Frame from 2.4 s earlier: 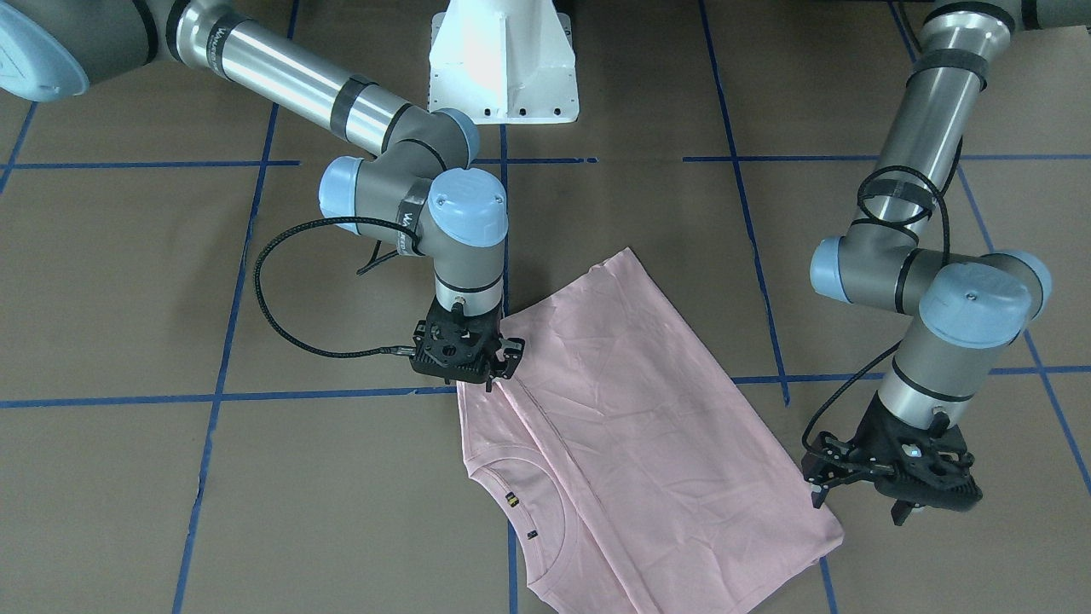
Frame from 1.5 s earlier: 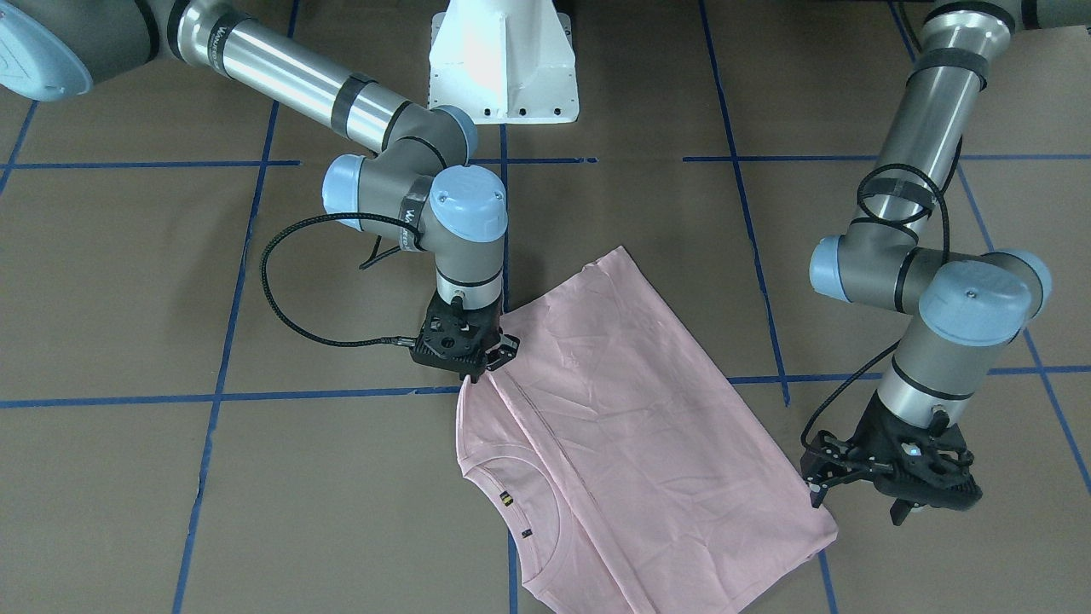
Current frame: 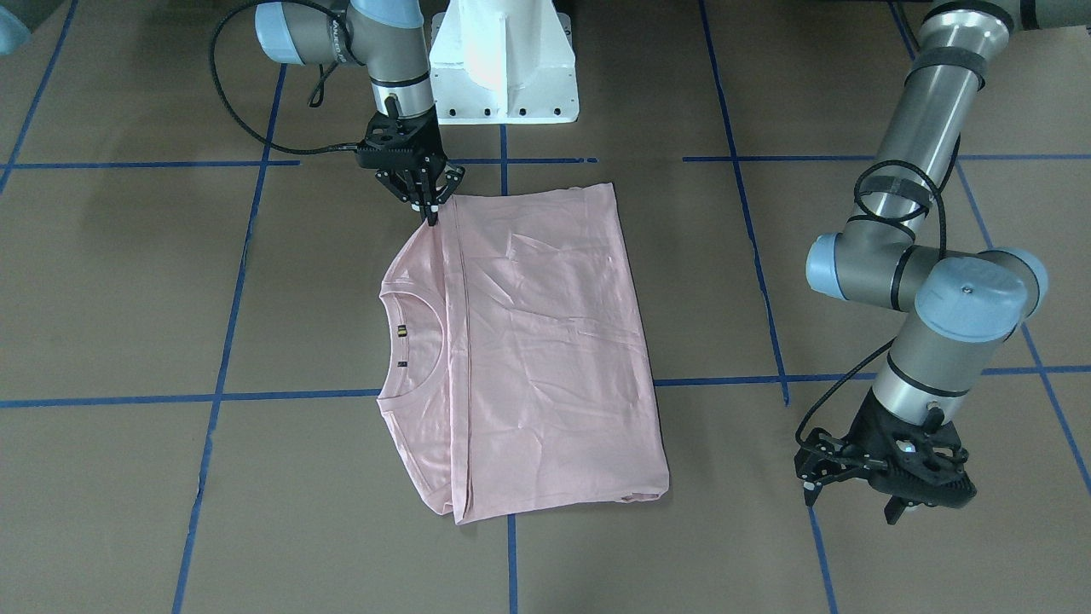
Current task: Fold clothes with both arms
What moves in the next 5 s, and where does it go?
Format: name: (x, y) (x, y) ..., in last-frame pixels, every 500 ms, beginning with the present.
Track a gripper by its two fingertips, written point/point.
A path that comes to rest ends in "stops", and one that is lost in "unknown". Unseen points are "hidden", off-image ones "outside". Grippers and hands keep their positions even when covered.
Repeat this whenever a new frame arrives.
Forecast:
robot's left gripper: (885, 523)/(809, 505) (865, 515)/(790, 496) (773, 406)/(711, 390) (687, 265)/(636, 250) (643, 194)/(598, 187) (619, 192)/(600, 190) (616, 198)/(596, 197) (611, 197)/(597, 196) (602, 195)/(602, 195) stops
robot's right gripper: (434, 223)/(431, 223) (449, 204)/(427, 204) (465, 195)/(411, 197) (463, 199)/(408, 201) (463, 200)/(407, 202) (463, 200)/(408, 202) (463, 200)/(408, 201) (464, 200)/(409, 201) (462, 202)/(411, 201) (452, 206)/(415, 201) (453, 209)/(419, 204)

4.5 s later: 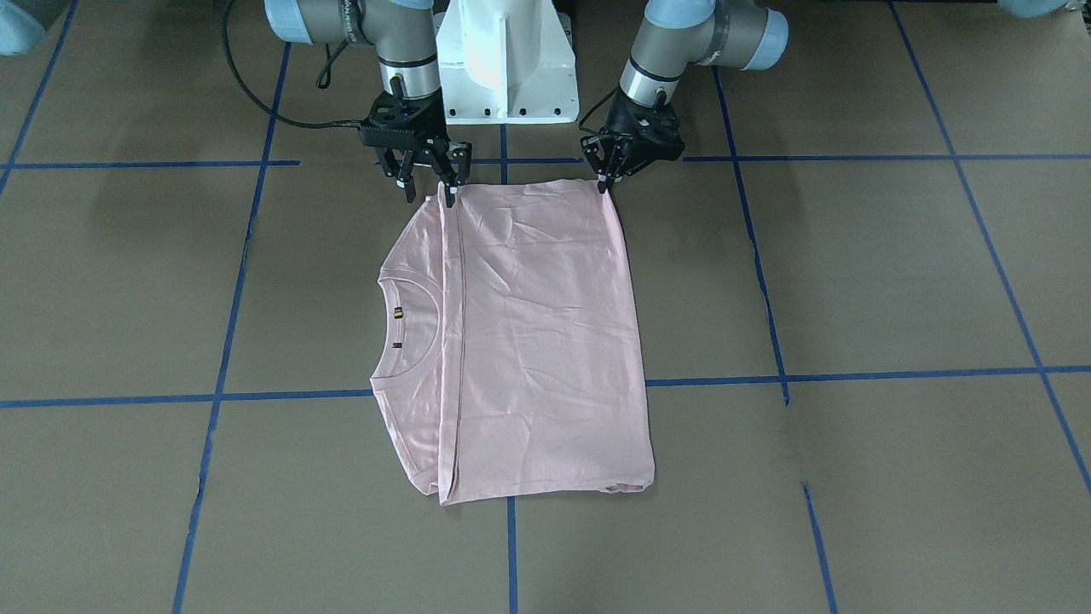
pink t-shirt: (516, 343) (516, 343) (516, 343) (516, 343) (516, 343) (516, 343) (516, 343) (516, 343) (516, 343) (516, 343) (519, 311)
robot's right gripper: (452, 205)/(415, 201) (453, 209)/(419, 204) (453, 207)/(423, 202) (448, 204)/(438, 202) (445, 200)/(444, 200) (450, 200)/(429, 197) (453, 198)/(425, 194) (451, 200)/(425, 196) (451, 203)/(426, 199) (444, 203)/(440, 202) (445, 193)/(444, 193)

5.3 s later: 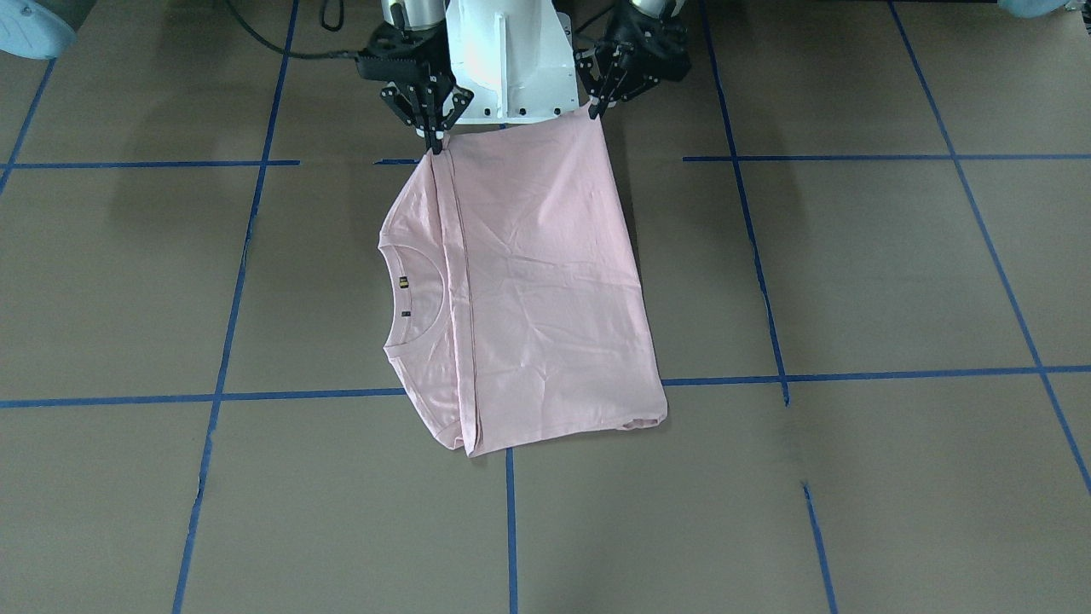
pink t-shirt: (522, 288) (523, 276) (525, 265) (524, 275) (523, 289) stops
robot's left gripper: (592, 122)/(592, 122) (591, 62)/(591, 62) (620, 155)/(619, 155) (643, 239)/(642, 239) (701, 313)/(665, 312) (774, 328)/(702, 314) (1001, 344)/(906, 317) outside outside outside outside
robot's right gripper: (438, 153)/(436, 153) (421, 101)/(419, 101) (437, 189)/(435, 189) (462, 306)/(459, 305) (476, 386)/(438, 380) (452, 412)/(377, 409) (196, 433)/(102, 449) outside outside outside outside

